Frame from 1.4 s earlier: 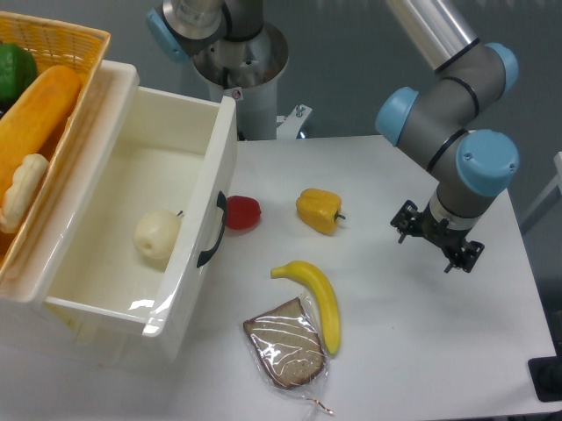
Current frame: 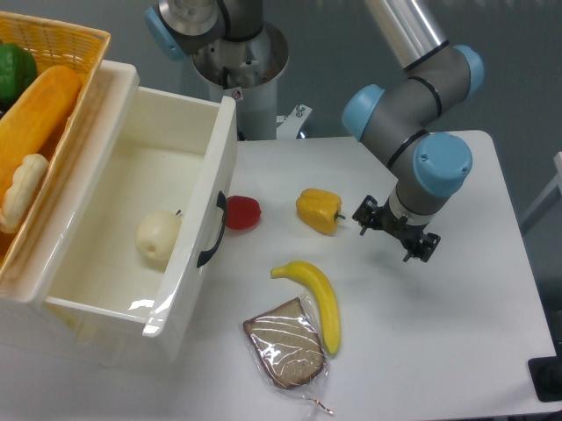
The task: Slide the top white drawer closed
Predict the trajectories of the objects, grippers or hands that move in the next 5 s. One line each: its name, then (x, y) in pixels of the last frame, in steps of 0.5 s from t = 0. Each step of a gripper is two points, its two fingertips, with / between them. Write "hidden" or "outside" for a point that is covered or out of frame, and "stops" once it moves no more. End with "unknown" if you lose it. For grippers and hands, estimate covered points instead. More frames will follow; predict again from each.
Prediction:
white drawer with black handle: (142, 218) (142, 218) (142, 218) (142, 218) (142, 218) (140, 217) (136, 216) (130, 215) (120, 214) (107, 211) (98, 209)
pale white pear: (158, 234) (158, 234) (158, 234) (158, 234) (158, 234) (155, 233) (151, 232) (140, 230) (123, 227) hidden hidden
gripper: (404, 254)/(364, 230) (363, 261)/(348, 254) (307, 262)/(307, 262) (260, 244)/(260, 244) (237, 238)/(237, 238) (223, 238)/(223, 238) (218, 231)/(218, 231) (210, 230)/(210, 230) (191, 228)/(191, 228) (162, 227)/(162, 227) (142, 224)/(142, 224)

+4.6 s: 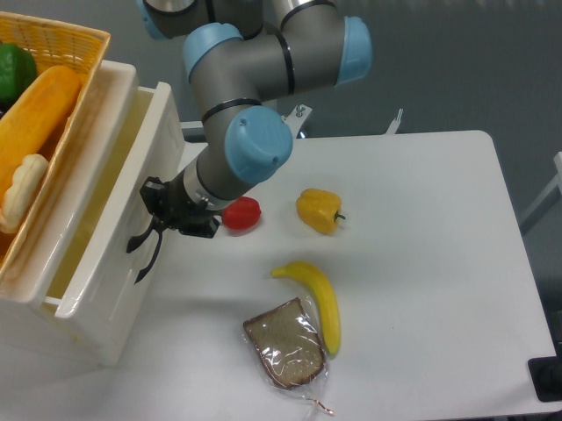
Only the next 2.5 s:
white drawer with black handle: (104, 210) (96, 209) stops
gripper: (157, 226)/(157, 226) (140, 225)/(140, 225) (135, 224)/(135, 224) (186, 246)/(138, 216) (297, 261)/(246, 239) (408, 261)/(360, 238)

